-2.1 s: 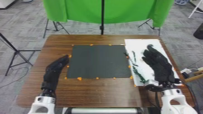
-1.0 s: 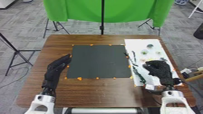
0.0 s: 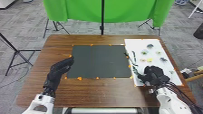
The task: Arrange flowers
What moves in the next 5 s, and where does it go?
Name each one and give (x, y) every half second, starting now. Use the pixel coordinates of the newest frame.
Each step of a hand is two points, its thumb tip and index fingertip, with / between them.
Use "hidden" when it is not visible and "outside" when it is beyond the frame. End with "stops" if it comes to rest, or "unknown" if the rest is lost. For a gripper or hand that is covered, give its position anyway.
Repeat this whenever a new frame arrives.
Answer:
leafy green sprig: (139, 75) (139, 75) (140, 76) (134, 75) (115, 72) (96, 69) (84, 68) (84, 68) (84, 69) (84, 69) (82, 69)
left robot hand: (69, 67)/(74, 57) (70, 67)/(74, 58) (70, 67)/(74, 58) (67, 66)/(71, 57) (61, 64)/(65, 56) (56, 61)/(58, 54) (53, 61)/(55, 54) (55, 62)/(56, 56) (56, 63)/(57, 57) (57, 64)/(58, 58) (58, 65)/(59, 58)
right robot hand: (138, 76)/(145, 72) (138, 76)/(143, 73) (138, 77)/(141, 73) (131, 75)/(134, 71) (112, 71)/(114, 66) (93, 66)/(95, 62) (82, 64)/(84, 60) (84, 67)/(87, 62) (86, 69)/(89, 64) (86, 72)/(88, 66) (81, 74)/(85, 69)

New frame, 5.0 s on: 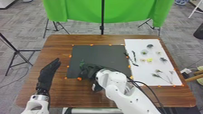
thin branching stem with buds: (164, 76) (164, 76) (164, 76) (164, 76) (157, 72) (149, 66) (141, 60) (108, 62) (97, 67) (95, 68) (94, 69)
left robot hand: (58, 65)/(59, 58) (58, 64)/(59, 58) (58, 63)/(58, 57) (57, 63)/(58, 58) (57, 63)/(58, 58) (58, 63)/(58, 58) (58, 64)/(59, 58) (61, 63)/(62, 57) (62, 63)/(63, 57) stops
right robot hand: (81, 74)/(85, 69) (79, 76)/(81, 69) (128, 63)/(133, 58) (159, 63)/(167, 58) (153, 64)/(160, 60) (145, 62)/(150, 59) (137, 60)/(141, 57) (106, 61)/(109, 59) (95, 66)/(98, 63) (93, 65)/(97, 63) (93, 62)/(99, 60)

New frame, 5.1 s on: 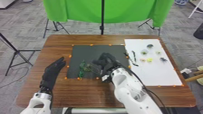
dark green forked stem: (132, 59) (132, 59) (132, 59) (132, 59) (132, 59) (132, 59) (131, 59) (130, 59) (128, 56) (115, 69) (114, 70)
right robot hand: (93, 62)/(99, 59) (102, 68)/(104, 72) (98, 74)/(100, 76) (110, 66)/(114, 65) (124, 57)/(131, 53) (127, 57)/(136, 51) (127, 58)/(132, 53) (128, 58)/(130, 55) (125, 54)/(128, 51) (114, 67)/(115, 63) (113, 70)/(116, 65)

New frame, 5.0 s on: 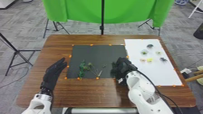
pale pink flower: (143, 60) (143, 60) hidden hidden (142, 60) (139, 58) (95, 51) hidden hidden (75, 65) hidden
left robot hand: (64, 64)/(65, 58) (64, 64)/(65, 58) (64, 64)/(65, 58) (64, 64)/(65, 58) (64, 64)/(64, 58) (62, 63)/(62, 57) (51, 64)/(48, 58) (51, 63)/(48, 58) (53, 62)/(50, 57) stops
right robot hand: (113, 70)/(116, 65) (111, 69)/(116, 63) (124, 62)/(129, 56) (135, 60)/(139, 56) (140, 61)/(142, 58) (138, 57)/(140, 54) (96, 51)/(97, 48) (76, 57)/(75, 53) (71, 62)/(68, 57) (74, 64)/(71, 58) (89, 58)/(88, 51)

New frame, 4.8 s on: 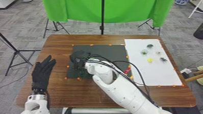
yellow flower: (150, 60) (150, 60) (150, 60) (149, 60) (148, 60) (143, 53) (110, 49) (91, 53) (85, 55) (84, 57) (84, 58)
left robot hand: (54, 61)/(51, 55) (53, 63)/(51, 57) (56, 64)/(54, 59) (57, 65)/(55, 59) (58, 65)/(56, 59) (58, 65)/(56, 59) (58, 65)/(56, 59) (55, 63)/(54, 57) (55, 62)/(54, 56) stops
right robot hand: (75, 66)/(71, 59) (109, 46)/(114, 39) (147, 51)/(155, 46) (148, 59)/(152, 56) (149, 61)/(151, 59) (144, 54)/(146, 51) (112, 50)/(112, 47) (93, 53)/(92, 49) (87, 56)/(86, 51) (86, 58)/(84, 52) (87, 59)/(84, 52)

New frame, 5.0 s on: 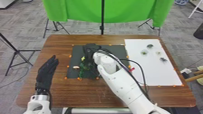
dark blue flower: (163, 60) (163, 60) (163, 60) (163, 60) (163, 59) (141, 46) (102, 55) (88, 61) (87, 62) (88, 63) (88, 63)
left robot hand: (56, 61)/(55, 55) (56, 62)/(54, 56) (56, 62)/(55, 56) (58, 63)/(57, 57) (58, 63)/(57, 57) (58, 63)/(57, 57) stops
right robot hand: (87, 59)/(84, 52) (91, 50)/(89, 43) (148, 43)/(154, 36) (157, 57)/(164, 52) (161, 59)/(165, 56) (141, 46)/(143, 43) (103, 56)/(102, 51) (89, 62)/(86, 58) (88, 64)/(85, 59) (88, 66)/(86, 60) (88, 66)/(86, 60)

